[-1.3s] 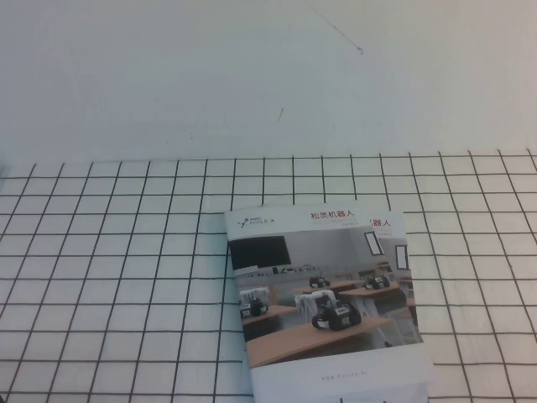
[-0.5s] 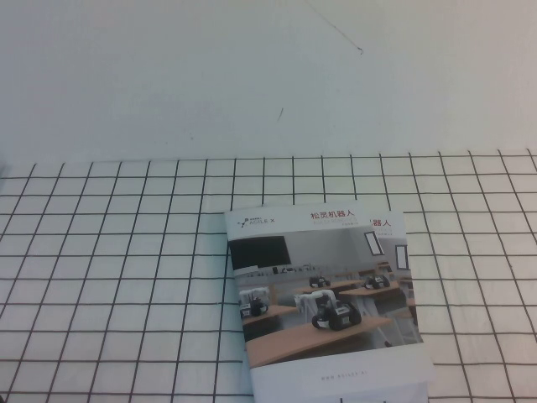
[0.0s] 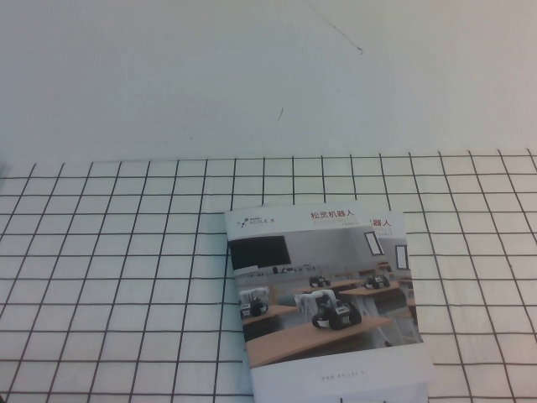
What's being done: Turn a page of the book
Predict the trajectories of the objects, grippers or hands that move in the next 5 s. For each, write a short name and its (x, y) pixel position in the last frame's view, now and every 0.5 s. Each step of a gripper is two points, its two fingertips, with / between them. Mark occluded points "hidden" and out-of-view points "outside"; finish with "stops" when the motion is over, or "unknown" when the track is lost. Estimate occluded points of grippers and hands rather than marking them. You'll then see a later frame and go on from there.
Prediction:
robot's left gripper: outside outside outside outside outside outside outside outside outside (133, 272)/(133, 272) (211, 312)/(211, 312)
robot's right gripper: outside outside outside outside outside outside outside outside outside outside (478, 306)/(479, 306)

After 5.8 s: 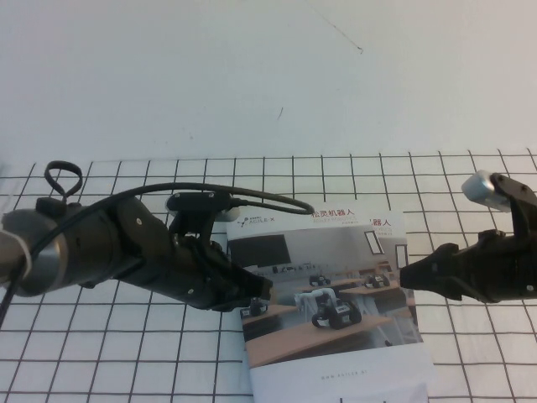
white brochure with robot photo cover: (320, 299) (318, 299) (319, 298) (318, 292) (317, 286) (316, 284) (316, 282) (315, 282) (315, 282) (315, 282) (324, 277)
robot's left gripper: (246, 294)/(246, 294) (246, 316)/(246, 316) (246, 316)/(247, 316) (246, 316)/(246, 316) (246, 316)/(246, 316) (235, 296)/(235, 296) (236, 236)/(236, 237) (319, 350)/(319, 350) outside (361, 373)/(361, 373) (306, 329)/(306, 329)
robot's right gripper: (404, 277)/(425, 280) (406, 294)/(427, 294) (389, 304)/(409, 304) (355, 272)/(367, 273) (345, 250)/(351, 249) (348, 254)/(348, 254) (348, 251)/(348, 251) (348, 251)/(348, 251) (348, 250)/(348, 250) (348, 250)/(348, 250) (347, 246)/(348, 246)

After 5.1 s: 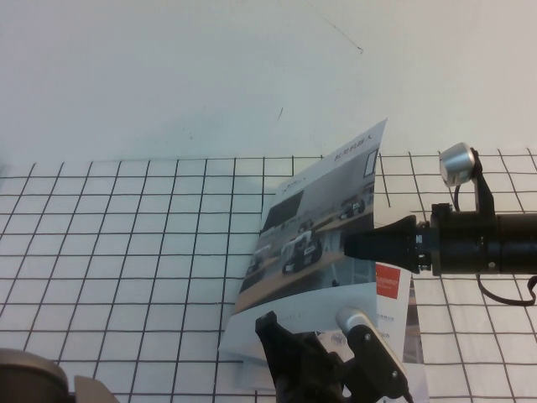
white brochure with robot photo cover: (326, 275) (327, 278) (328, 278) (313, 279) (290, 280) (266, 281) (255, 286) (256, 292) (259, 291) (260, 283) (261, 282)
white brochure with robot photo cover: (333, 303) (333, 303) (333, 303) (337, 303) (344, 304) (351, 305) stops
robot's left gripper: (305, 328)/(305, 328) (306, 324)/(306, 324) (309, 317)/(310, 317) (308, 307)/(308, 307) (279, 265)/(279, 265) (131, 231)/(132, 231) (160, 287)/(160, 287) (167, 341)/(167, 341) (169, 351)/(169, 351) (118, 248)/(118, 248) (35, 254)/(35, 254)
robot's right gripper: (346, 246)/(349, 247) (401, 193)/(407, 196) (392, 286)/(393, 286) (363, 331)/(364, 331) (366, 337)/(367, 337) (372, 340)/(372, 340) (393, 334)/(393, 334) (393, 329)/(394, 329) (393, 328)/(394, 328) (400, 215)/(401, 215) (360, 214)/(360, 214)

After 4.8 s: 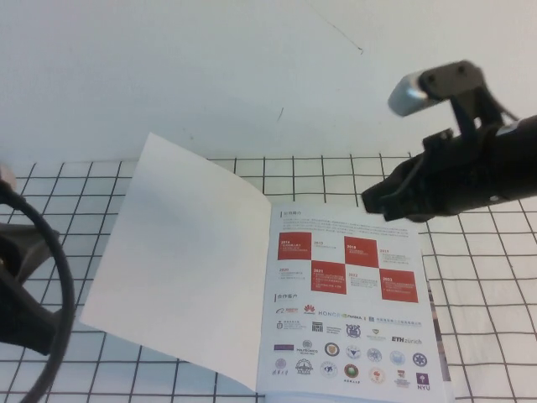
robot's left gripper: (56, 237)/(56, 237) outside outside (49, 367)/(50, 367) (39, 391)/(39, 391) outside outside outside outside outside outside
robot's right gripper: (369, 198)/(369, 198) (423, 196)/(423, 196) outside outside outside outside outside outside outside outside outside

